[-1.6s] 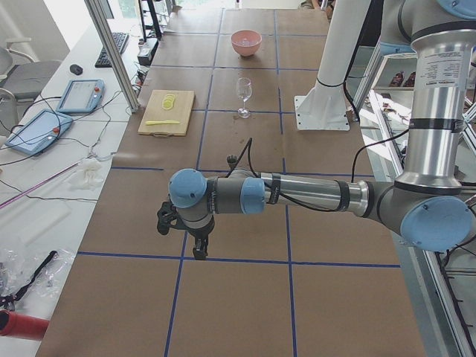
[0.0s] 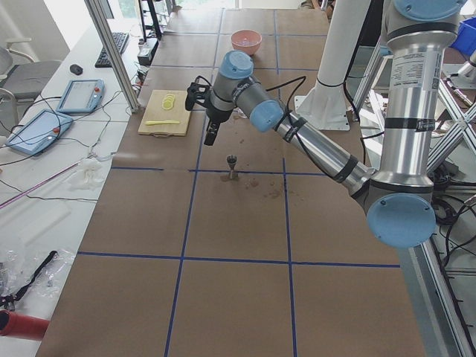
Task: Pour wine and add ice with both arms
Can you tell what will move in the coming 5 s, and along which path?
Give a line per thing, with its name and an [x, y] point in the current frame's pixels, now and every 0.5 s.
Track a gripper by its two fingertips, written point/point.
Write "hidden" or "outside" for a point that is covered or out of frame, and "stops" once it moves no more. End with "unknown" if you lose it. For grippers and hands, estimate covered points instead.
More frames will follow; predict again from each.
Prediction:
steel jigger: [232, 167] [232, 167] [232, 167] [232, 167] [232, 167] [232, 167] [232, 167] [232, 167] [231, 164] [228, 158] [225, 152]
robot's left gripper: [208, 144]/[214, 124] [236, 149]/[237, 129] [251, 157]/[250, 139] [259, 162]/[257, 145] [254, 166]/[252, 151] [246, 173]/[244, 158] [240, 171]/[238, 158] [233, 174]/[231, 162] [230, 175]/[228, 164] [228, 171]/[227, 168] [222, 160]/[222, 156]
robot's right gripper: [232, 1]/outside [229, 0]/outside [226, 1]/outside [226, 4]/[229, 0] [230, 14]/[232, 8] [235, 25]/[237, 19] stops

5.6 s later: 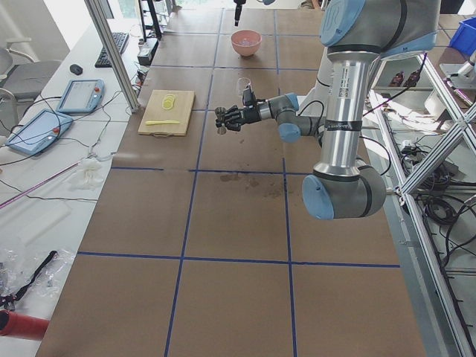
steel jigger: [221, 120] [226, 107] [231, 93] [236, 86] [240, 86] [241, 85] [240, 84] [240, 83] stops
robot's left gripper: [217, 126]/[217, 123] [216, 98]/[217, 95] [223, 90]/[223, 88] [235, 89]/[236, 88] [236, 90]/[238, 90] [235, 87]/[236, 88] [235, 86]/[236, 88] [235, 85]/[236, 87] stops

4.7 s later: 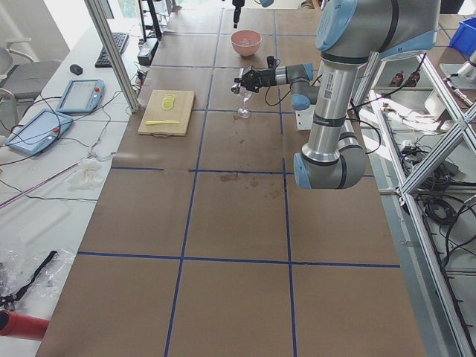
steel jigger: [239, 80] [239, 80] [239, 80] [237, 86] [235, 94] [231, 104] [228, 114] [227, 119] [227, 123] [227, 127] [227, 129]
robot's left gripper: [235, 82]/[236, 85] [234, 81]/[236, 84] [235, 80]/[235, 84] [234, 84]/[235, 87] [231, 93]/[232, 95] [225, 108]/[226, 110] [223, 114]/[224, 117] [223, 120]/[224, 122] [222, 124]/[223, 126] stops
robot's right gripper: [237, 29]/[239, 24] [236, 29]/[238, 24] [236, 30]/[238, 24] [237, 30]/[238, 24] [237, 32]/[239, 26] [240, 39]/[241, 32] [243, 43]/[243, 36] [244, 44]/[243, 38] [244, 45]/[244, 40] stops

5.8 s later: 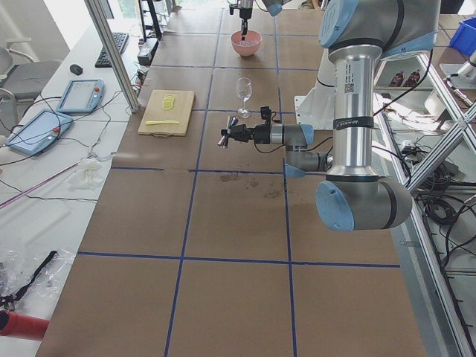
steel jigger: [228, 132] [230, 144] [232, 155] [231, 164] [232, 166] [232, 166] [233, 166] [233, 167] stops
robot's left gripper: [222, 133]/[223, 135] [224, 145]/[226, 145] [226, 158]/[228, 155] [226, 168]/[227, 165] [228, 169]/[228, 165] [227, 171]/[228, 167] [228, 171]/[228, 167] [228, 171]/[229, 167] [228, 172]/[230, 166] [230, 173]/[231, 165] [233, 176]/[237, 162]
robot's right gripper: [244, 41]/[244, 40] [244, 40]/[243, 38] [243, 39]/[243, 37] [243, 37]/[243, 36] [244, 35]/[243, 34] [244, 34]/[243, 32] [243, 33]/[243, 32] [242, 32]/[241, 31] [238, 34]/[238, 33] stops

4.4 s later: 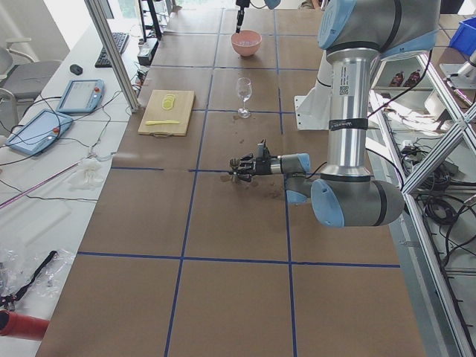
robot's left gripper: [229, 172]/[231, 166] [232, 176]/[236, 161] [236, 178]/[241, 164] [242, 180]/[248, 164] [252, 181]/[258, 164] [261, 174]/[266, 157] [261, 171]/[266, 154] [256, 170]/[258, 153] [248, 167]/[251, 150] [242, 167]/[246, 151] [234, 168]/[239, 152]
robot's right gripper: [238, 34]/[238, 34] [238, 35]/[238, 34] [238, 35]/[237, 34] [238, 37]/[238, 37] [237, 40]/[237, 40] [236, 47]/[236, 47] [239, 61]/[238, 60] [242, 72]/[241, 71] [244, 76]/[244, 75] stops

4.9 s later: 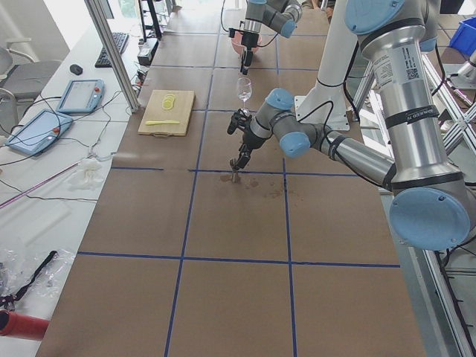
robot's left gripper: [235, 168]/[241, 153] [217, 161]/[225, 146] [189, 167]/[198, 150] [173, 185]/[184, 166] [171, 211]/[183, 189] [182, 225]/[191, 201] [179, 241]/[191, 217] [182, 255]/[195, 231] [187, 259]/[198, 235] [188, 259]/[199, 234] [192, 258]/[202, 233]
robot's right gripper: [244, 76]/[242, 74] [243, 69]/[241, 66] [232, 56]/[231, 51] [223, 43]/[222, 34] [220, 24]/[218, 17] [224, 12]/[222, 5] [230, 9]/[230, 2] [233, 4]/outside [236, 3]/outside stops

